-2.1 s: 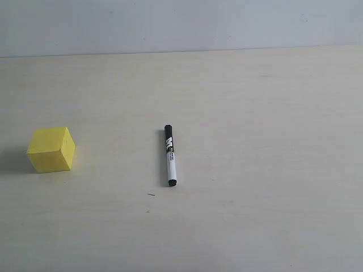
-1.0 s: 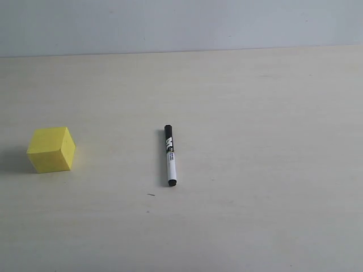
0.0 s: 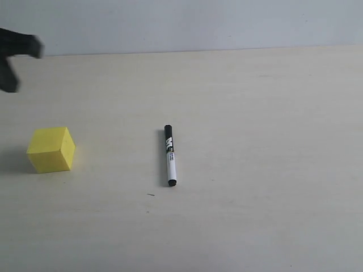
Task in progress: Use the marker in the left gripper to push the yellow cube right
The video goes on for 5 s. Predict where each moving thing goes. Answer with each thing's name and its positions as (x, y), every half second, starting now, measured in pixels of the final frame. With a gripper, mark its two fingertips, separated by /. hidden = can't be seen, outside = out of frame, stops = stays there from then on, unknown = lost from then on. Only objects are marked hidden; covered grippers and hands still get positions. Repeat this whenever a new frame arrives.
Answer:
black and white marker: (170, 155) (170, 155) (170, 155) (170, 155) (170, 155) (170, 155) (171, 155) (176, 151) (179, 133) (182, 101) (185, 69)
robot's left gripper: outside (183, 115)/(183, 116) (165, 129)/(194, 132) (160, 150)/(189, 153) (157, 158)/(185, 160) (158, 158)/(186, 160) (157, 164)/(185, 167) (168, 166)/(178, 168) (177, 122)/(187, 125) (175, 94)/(185, 98) (173, 78)/(182, 84)

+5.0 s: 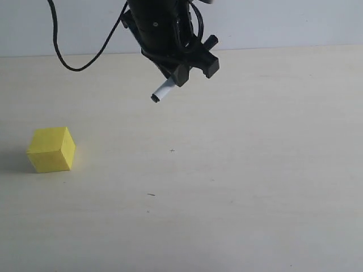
black and white marker: (185, 69) (119, 89) (57, 100) (2, 99) (0, 99) (1, 114) (1, 135) (0, 148) (0, 147) (4, 144) (10, 142)
yellow cube: (52, 150) (52, 150) (52, 150) (52, 150) (52, 150) (52, 150) (52, 150) (52, 150) (68, 150) (82, 150) (95, 150)
robot's left gripper: (173, 78)/(182, 84) (123, 95)/(131, 103) (38, 108)/(46, 116) outside outside outside outside outside (7, 146)/(3, 156) (3, 144)/outside (22, 138)/(18, 147)

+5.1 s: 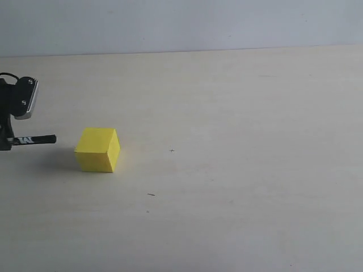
black and white marker: (11, 142) (34, 148) (63, 156) (73, 157) (78, 148) (95, 137) (99, 134) (107, 139) (111, 144) (120, 143) (126, 139)
yellow cube: (98, 150) (110, 150) (126, 148) (136, 145) (145, 144) (155, 142) (162, 142) (171, 143) (177, 143) (185, 144) (190, 143)
robot's left gripper: (12, 139)/(8, 148) (44, 150)/(39, 159) (41, 168)/(37, 177) (71, 159)/(69, 169) (77, 144)/(77, 153) (78, 135)/(76, 144) (107, 136)/(104, 145) (89, 141)/(86, 150) (122, 142)/(119, 151) (107, 144)/(105, 153) (133, 138)/(132, 148)

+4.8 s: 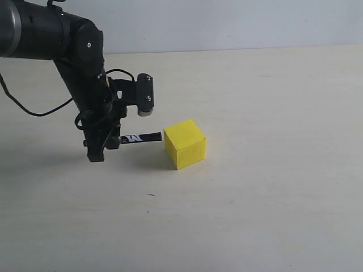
black and white marker: (123, 140) (130, 138) (127, 137) (140, 137) (161, 138) (170, 135) (178, 137) (193, 137) (212, 136) (214, 138) (214, 141)
yellow cube: (185, 144) (198, 141) (198, 141) (203, 141) (225, 141) (227, 141) (240, 143) (254, 144) (268, 145) (278, 146) (278, 146)
robot's left gripper: (116, 141)/(114, 150) (123, 136)/(121, 146) (120, 135)/(118, 144) (138, 135)/(136, 143) (145, 136)/(143, 144) (172, 137)/(170, 145) (161, 140)/(159, 148) (189, 144)/(188, 153) (198, 138)/(197, 147) (205, 138)/(205, 147) (202, 142)/(201, 151)

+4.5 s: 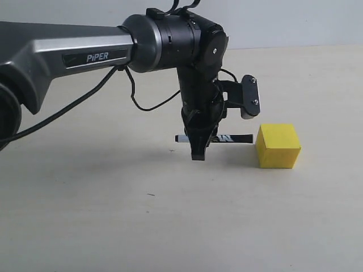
black and white marker: (214, 138) (214, 141) (213, 144) (216, 147) (235, 142) (242, 149) (240, 147) (249, 143) (261, 143) (257, 146) (255, 147)
yellow cube: (278, 146) (278, 146) (278, 146) (278, 146) (299, 147) (303, 147) (307, 147) (311, 147) (319, 148) (319, 148) (322, 148)
robot's left gripper: (205, 138)/(205, 147) (202, 142)/(201, 151) (200, 145)/(200, 154) (204, 145)/(204, 154) (236, 141)/(236, 151) (221, 141)/(223, 150) (238, 143)/(240, 153) (240, 140)/(240, 150) (244, 141)/(245, 151) (253, 146)/(253, 156) (249, 148)/(250, 158)

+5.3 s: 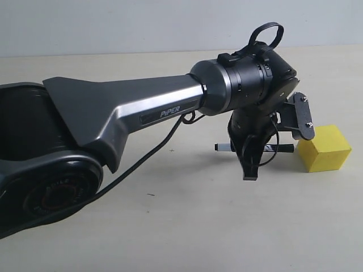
black and white marker: (254, 148) (246, 144) (242, 140) (256, 135) (266, 133) (244, 130) (209, 121) (190, 123) (181, 134) (172, 144) (172, 150)
robot's left gripper: (243, 145)/(243, 155) (230, 123)/(233, 133) (229, 138)/(230, 148) (242, 137)/(244, 147) (256, 132)/(258, 142) (233, 130)/(235, 139) (205, 115)/(210, 124) (172, 143)/(183, 145) (166, 152)/(176, 151) stops

